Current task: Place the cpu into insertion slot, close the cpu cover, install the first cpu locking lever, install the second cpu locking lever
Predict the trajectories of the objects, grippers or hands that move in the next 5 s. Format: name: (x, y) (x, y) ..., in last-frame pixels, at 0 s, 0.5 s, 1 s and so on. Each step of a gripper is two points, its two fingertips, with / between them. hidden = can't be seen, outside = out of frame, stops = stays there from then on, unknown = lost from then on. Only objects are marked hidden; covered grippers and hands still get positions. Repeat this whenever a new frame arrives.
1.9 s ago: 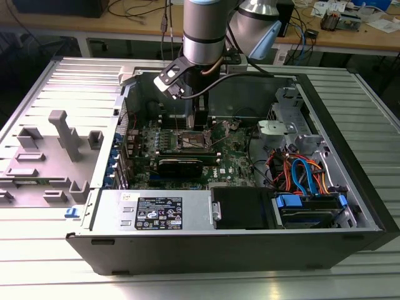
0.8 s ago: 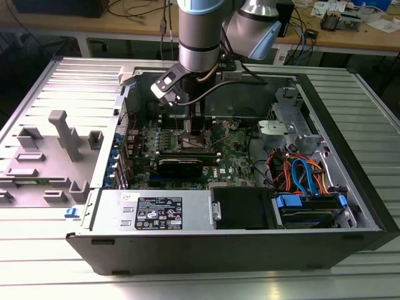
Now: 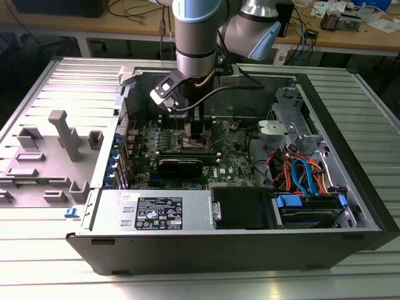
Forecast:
gripper: (196, 137)/(195, 124) (195, 139)/(195, 127) (195, 141)/(194, 128) (194, 142)/(193, 129) (194, 143)/(193, 130) (194, 144)/(193, 131) stops

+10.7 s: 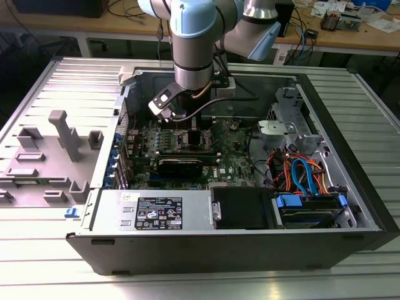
gripper: (194, 148)/(194, 134) (194, 147)/(194, 133) (194, 145)/(193, 130) (193, 142)/(193, 130) (193, 138)/(192, 132) (192, 135)/(192, 135) (192, 135)/(192, 135) (192, 135)/(192, 135) (192, 135)/(192, 135) (193, 134)/(193, 134) (193, 132)/(193, 132)

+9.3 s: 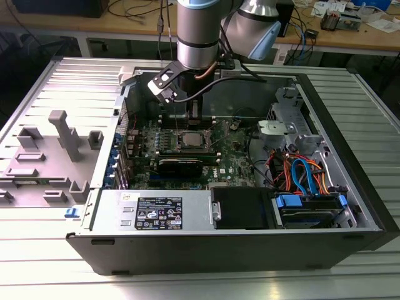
gripper: (193, 129)/(193, 129) (193, 129)/(193, 128) (193, 128)/(193, 128) (193, 128)/(193, 128) (193, 128)/(193, 128) (193, 126)/(193, 126) (193, 123)/(193, 123) stops

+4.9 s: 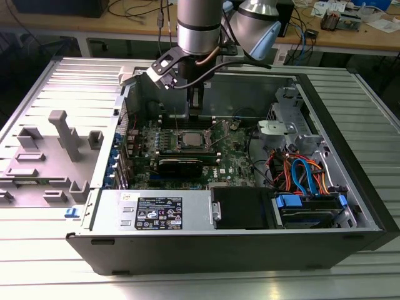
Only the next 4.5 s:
gripper: (193, 121)/(193, 120) (194, 121)/(194, 120) (197, 121)/(197, 120) (199, 121)/(199, 120) (200, 121)/(200, 120) (201, 120)/(201, 120) stops

